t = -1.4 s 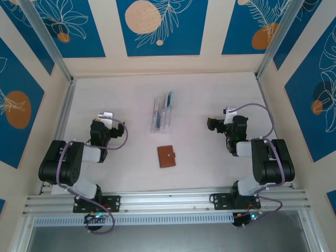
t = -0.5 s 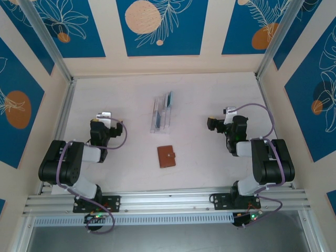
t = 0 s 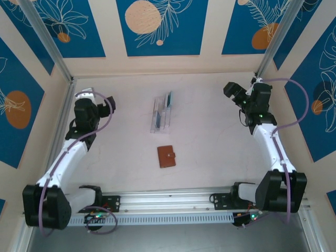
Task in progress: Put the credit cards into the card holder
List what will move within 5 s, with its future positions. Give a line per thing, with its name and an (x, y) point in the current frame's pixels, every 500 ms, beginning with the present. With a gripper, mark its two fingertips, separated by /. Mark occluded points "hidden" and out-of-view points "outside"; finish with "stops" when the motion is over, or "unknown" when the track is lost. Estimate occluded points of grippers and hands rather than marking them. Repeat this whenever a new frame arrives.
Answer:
robot's left gripper: (90, 103)/(109, 98) (140, 135)/(144, 134) (159, 149)/(159, 149) (160, 151)/(160, 151) stops
robot's right gripper: (228, 86)/(241, 96) (187, 127)/(198, 129) (173, 150)/(180, 149) (165, 153)/(171, 152) (166, 156)/(173, 154) (170, 154)/(170, 154) (182, 153)/(184, 154) (170, 143)/(173, 143) (171, 154)/(177, 155) (172, 154)/(176, 154) (173, 155)/(174, 155)

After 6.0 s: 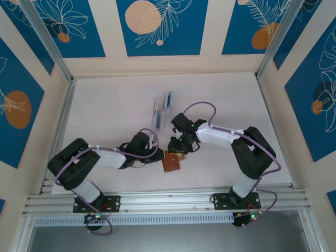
robot's left gripper: (165, 156)/(165, 156) (165, 156)/(165, 156) (165, 156)/(165, 156) (165, 156)/(165, 156) (166, 156)/(166, 156) (167, 157)/(167, 157) (167, 157)/(167, 157) (168, 157)/(168, 157) (168, 157)/(168, 157) (168, 157)/(168, 157) (158, 158)/(159, 158)
robot's right gripper: (171, 152)/(176, 153) (173, 156)/(178, 156) (175, 156)/(178, 156) (174, 156)/(177, 157) (172, 150)/(172, 150) (171, 150)/(175, 151) (173, 154)/(181, 155) (173, 155)/(180, 156) (173, 155)/(178, 155) (177, 154)/(177, 154) (181, 151)/(181, 151)

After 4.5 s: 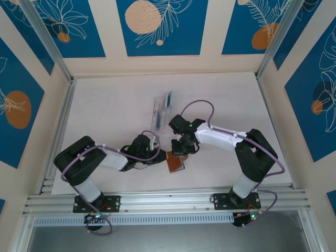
robot's left gripper: (168, 157)/(168, 157) (158, 158)/(159, 158) (152, 160)/(153, 160) (151, 159)/(152, 159) (148, 161)/(149, 160) (147, 159)/(148, 159) (157, 151)/(157, 151) (162, 156)/(162, 156) stops
robot's right gripper: (178, 154)/(178, 154) (181, 151)/(181, 151) (164, 157)/(171, 155) (176, 155)/(176, 155) (173, 159)/(180, 156) (160, 163)/(172, 161) (161, 161)/(167, 162) (165, 161)/(172, 161) (175, 155)/(181, 154) (181, 155)/(188, 153) (182, 155)/(184, 154)

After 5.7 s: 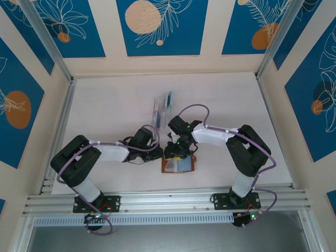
brown leather card holder: (178, 162) (176, 161) (174, 160) (170, 159) (167, 157) stops
blue credit card: (158, 120) (158, 120) (158, 120) (158, 120) (158, 120) (158, 120) (158, 120) (158, 120) (159, 120) (163, 119) (165, 119)
robot's left gripper: (163, 156)/(163, 156) (163, 155)/(163, 155) (161, 155)/(161, 155) (149, 153)/(149, 153) (150, 150)/(150, 150) (154, 156)/(154, 156) stops
robot's right gripper: (167, 159)/(174, 159) (164, 163)/(174, 164) (165, 164)/(174, 165) (159, 160)/(163, 161) (160, 161)/(162, 161) (159, 160)/(163, 160) (167, 147)/(173, 147) (165, 122)/(167, 122) (160, 124)/(162, 124) (167, 121)/(169, 121) (169, 120)/(174, 119)

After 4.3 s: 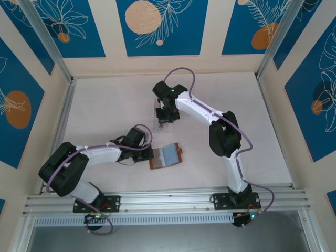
blue credit card: (162, 120) (164, 119) (167, 119) (169, 118) (169, 118) (169, 118) (169, 118) (169, 118) (168, 117) (167, 121) (167, 135)
robot's right gripper: (163, 123)/(165, 122) (172, 119)/(176, 119) (164, 114)/(170, 113) (163, 117)/(170, 116) (163, 118)/(170, 117) (163, 120)/(170, 119) (163, 120)/(168, 120) (163, 119)/(167, 118) (164, 117)/(167, 117) (169, 114)/(169, 114) (169, 119)/(169, 119)

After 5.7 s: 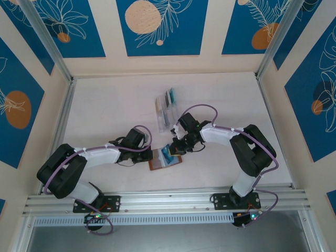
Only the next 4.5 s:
blue credit card: (168, 154) (165, 156) (166, 157) (166, 159) (164, 157) (163, 156) (163, 157) (162, 158) stops
robot's right gripper: (170, 155)/(170, 155) (168, 157)/(168, 157) (169, 159)/(169, 159) (168, 159)/(168, 159) (166, 158)/(166, 158) (165, 155)/(165, 155) (166, 158)/(166, 158) (165, 159)/(165, 159) (163, 159)/(163, 159) (162, 159)/(162, 159)

